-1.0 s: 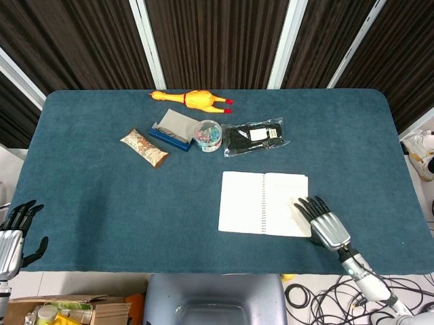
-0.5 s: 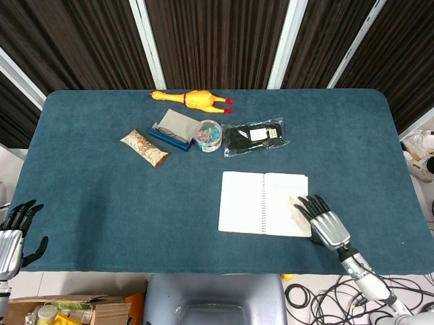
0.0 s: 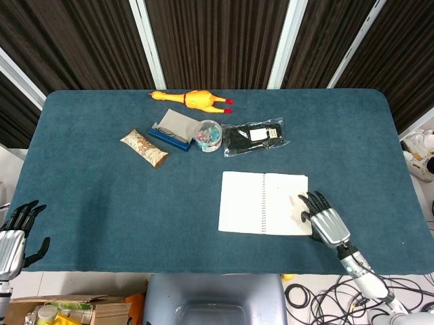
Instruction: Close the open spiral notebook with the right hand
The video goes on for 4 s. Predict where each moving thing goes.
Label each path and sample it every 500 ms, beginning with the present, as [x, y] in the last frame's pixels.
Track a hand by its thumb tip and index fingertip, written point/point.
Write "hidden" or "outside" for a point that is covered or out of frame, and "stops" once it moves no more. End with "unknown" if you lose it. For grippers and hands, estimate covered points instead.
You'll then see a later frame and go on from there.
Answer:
spiral notebook with tan cover: [264, 204] [262, 200] [257, 199] [250, 198] [243, 197] [239, 197] stops
left robot hand: [48, 238]/[46, 206] [47, 237]/[44, 206] [44, 237]/[41, 206] [42, 237]/[38, 205] [41, 237]/[37, 205] [40, 236]/[36, 204] [39, 236]/[35, 204] [40, 237]/[37, 204] [44, 238]/[41, 206]
right robot hand: [303, 221]/[298, 195] [301, 210]/[293, 190] [288, 209]/[279, 189] [272, 210]/[260, 190] [254, 210]/[241, 190] [238, 207]/[225, 189] [229, 206]/[219, 192] [252, 196]/[243, 177] [314, 207]/[317, 171]

